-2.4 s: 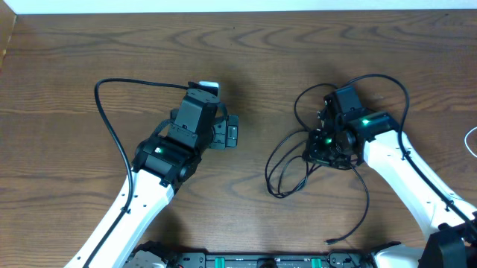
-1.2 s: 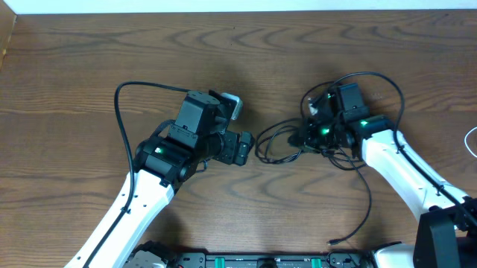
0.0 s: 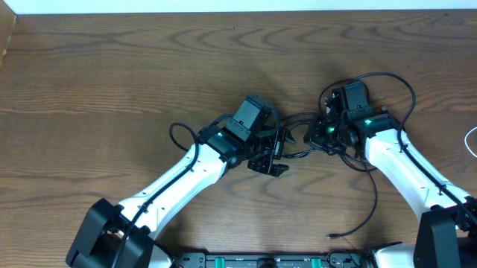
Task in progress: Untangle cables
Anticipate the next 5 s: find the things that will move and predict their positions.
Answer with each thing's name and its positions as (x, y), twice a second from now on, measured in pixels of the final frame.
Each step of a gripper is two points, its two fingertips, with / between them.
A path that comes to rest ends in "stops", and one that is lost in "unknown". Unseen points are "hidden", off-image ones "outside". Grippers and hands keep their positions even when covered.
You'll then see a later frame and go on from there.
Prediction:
long black cable: (337, 153) (337, 153) (337, 153) (338, 153) (340, 153) (348, 148) (365, 138) (364, 138) (328, 142) (294, 136) (294, 133)
short black cable: (309, 139) (309, 139) (309, 139) (311, 139) (307, 137) (318, 136) (349, 136) (355, 137) (318, 136) (279, 133) (284, 138)
robot's left gripper: (288, 167)/(294, 143) (287, 165)/(291, 146) (291, 164)/(295, 147) (296, 160)/(299, 148) (298, 151)/(298, 150) (268, 106)/(268, 105) (196, 69)/(195, 68) (211, 76)/(212, 73) (237, 84)/(238, 82) (230, 89)/(231, 85) (256, 130)/(261, 119)
robot's right gripper: (306, 138)/(306, 138) (306, 138)/(306, 138) (306, 139)/(306, 139) (306, 139)/(306, 139) (312, 143)/(312, 143) (333, 148)/(333, 148) (415, 129)/(415, 129) (366, 101)/(366, 101) (306, 90)/(306, 90) (302, 104)/(302, 104) (324, 128)/(324, 128)

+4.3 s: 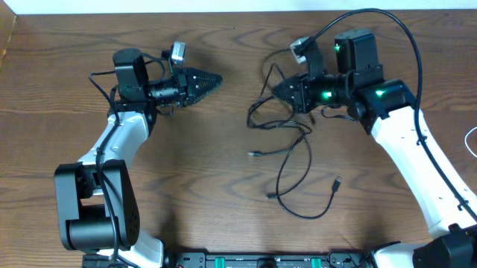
long black cable: (294, 138) (294, 134) (294, 130) (296, 128) (297, 125) (300, 122) (311, 118) (329, 112) (347, 110) (348, 114) (344, 118)
short black cable: (277, 130) (282, 136) (287, 141) (280, 136) (274, 131) (261, 126) (226, 124) (203, 125) (207, 127) (220, 124) (233, 121)
robot's left gripper: (220, 81)/(221, 79) (254, 107)/(258, 100) (250, 156)/(259, 133) (272, 152)/(279, 122) (276, 139)/(276, 137) (224, 83)/(224, 81) (138, 88)/(138, 87) (117, 119)/(117, 118) (91, 146)/(91, 144) (83, 155)/(83, 153) (167, 106)/(168, 105)
robot's right gripper: (274, 91)/(274, 91) (314, 125)/(314, 125) (330, 126)/(330, 126) (331, 126)/(331, 126) (332, 128)/(332, 128) (339, 129)/(339, 129) (401, 131)/(401, 131) (427, 95)/(427, 95) outside outside (402, 82)/(412, 89)

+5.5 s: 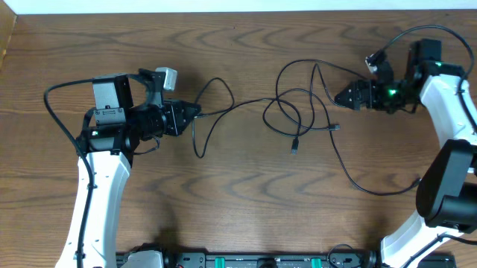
short black cable: (242, 117) (243, 118) (244, 120) (248, 122) (244, 126) (240, 127) (234, 129) (249, 145) (249, 150) (265, 122) (292, 76)
robot's left gripper: (198, 107)/(199, 107) (187, 109)/(188, 109) (191, 112)/(192, 112) (213, 130)/(214, 130) (205, 132)/(206, 132) (198, 134)/(199, 133) (185, 134)/(186, 133) (178, 138)/(185, 130) (175, 140)/(188, 128) (171, 144)/(192, 124) (171, 144)/(192, 124)
robot's right gripper: (337, 98)/(362, 101) (372, 114)/(407, 130) (358, 75)/(393, 86) (283, 100)/(307, 102) (233, 116)/(260, 115) (226, 110)/(241, 108) (231, 120)/(231, 120) (259, 136)/(259, 136) (250, 141)/(256, 139) (253, 139)/(253, 139) (309, 56)/(309, 56)

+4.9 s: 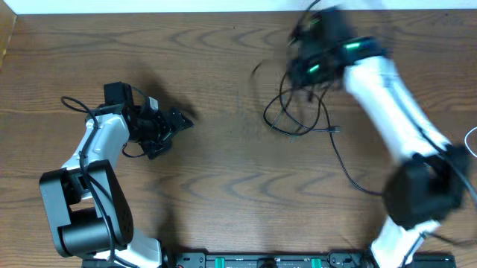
long black cable: (333, 116) (333, 116) (333, 116) (333, 116) (333, 116) (333, 116) (333, 116) (333, 116) (328, 113) (335, 106) (354, 97)
short black cable: (282, 93) (390, 59) (460, 48) (454, 52) stops
robot's right gripper: (290, 76)/(290, 76) (426, 23)/(426, 23) outside outside outside (394, 57)/(429, 71) (335, 109)/(369, 108) (305, 111)/(336, 108) (320, 108)/(321, 108) (368, 52)/(368, 52) (369, 71)/(399, 71)

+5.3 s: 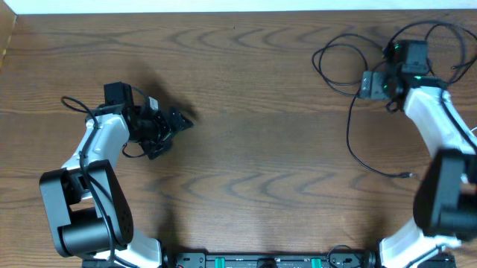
long black cable: (365, 92) (387, 126) (388, 134) (388, 134) (388, 134) (388, 134) (387, 132) (381, 118) (376, 106) (376, 107) (376, 102)
robot's right gripper: (369, 81)/(407, 83) (368, 118)/(406, 129) (346, 159)/(381, 173) (339, 140)/(359, 152) (351, 138)/(378, 147) (364, 150)/(376, 154) (371, 136)/(372, 137) (361, 87)/(361, 87) (368, 87)/(368, 87) (363, 142)/(363, 142) (369, 151)/(369, 151)

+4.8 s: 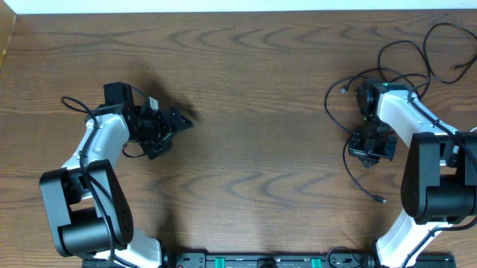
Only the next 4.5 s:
long black cable: (376, 107) (374, 95) (364, 75) (362, 69) (361, 67) (360, 65) (359, 62) (357, 53) stops
robot's right gripper: (368, 164)/(368, 164) (364, 117)/(366, 118) (352, 86)/(354, 87) (351, 68)/(351, 68) (361, 80)/(361, 80) (324, 122)/(324, 122) (319, 100)/(320, 100) (336, 58)/(336, 58) (367, 43)/(367, 43) (432, 73)/(432, 73)

